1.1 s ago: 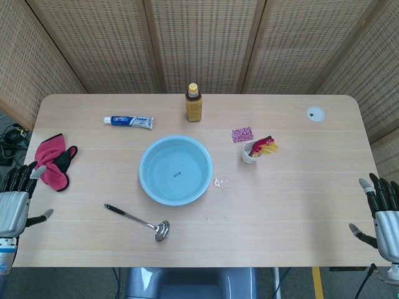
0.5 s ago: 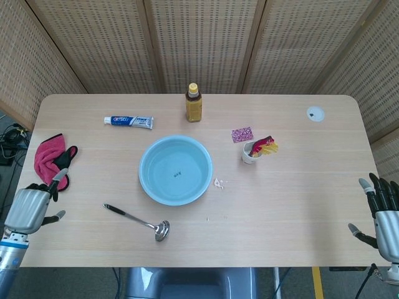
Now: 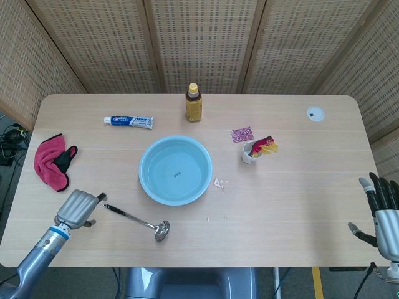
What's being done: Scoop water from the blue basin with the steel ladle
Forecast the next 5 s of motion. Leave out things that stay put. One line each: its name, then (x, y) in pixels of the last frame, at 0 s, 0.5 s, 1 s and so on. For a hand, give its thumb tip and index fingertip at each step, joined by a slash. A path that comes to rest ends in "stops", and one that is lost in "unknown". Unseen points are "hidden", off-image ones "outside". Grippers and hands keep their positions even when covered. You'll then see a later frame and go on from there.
steel ladle with black handle: (138, 221) (138, 221) (138, 221) (138, 221) (138, 222) (135, 223) (135, 218) (142, 209) (160, 180) (159, 166) (165, 165)
left robot hand: (95, 222)/(106, 198) (108, 217)/(118, 202) (117, 217)/(126, 205) (120, 217)/(128, 206) (123, 217)/(131, 207) (122, 215)/(129, 205) (118, 209)/(126, 199) (123, 199)/(131, 190) (140, 171)/(147, 163) (140, 158)/(145, 150) (147, 157)/(152, 149)
right robot hand: (348, 223)/(360, 178) (349, 222)/(361, 177) (350, 222)/(362, 177) (350, 222)/(362, 177) (350, 222)/(362, 177) (349, 222)/(361, 177) (349, 222)/(361, 177) (350, 221)/(362, 176) (353, 219)/(367, 173) (354, 218)/(369, 172) (358, 216)/(375, 171)

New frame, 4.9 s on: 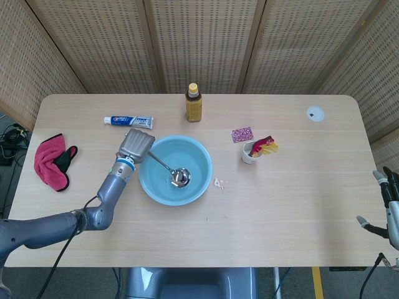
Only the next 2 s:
steel ladle with black handle: (163, 164) (174, 169) (176, 169) (176, 161) (175, 155)
left robot hand: (145, 156)/(150, 149) (155, 158)/(160, 151) (158, 158)/(163, 151) (157, 149)/(163, 143) (156, 143)/(163, 136)
right robot hand: (357, 216)/(373, 171) (362, 215)/(382, 169) (363, 214)/(383, 168) (362, 214)/(380, 169) (358, 214)/(375, 169)

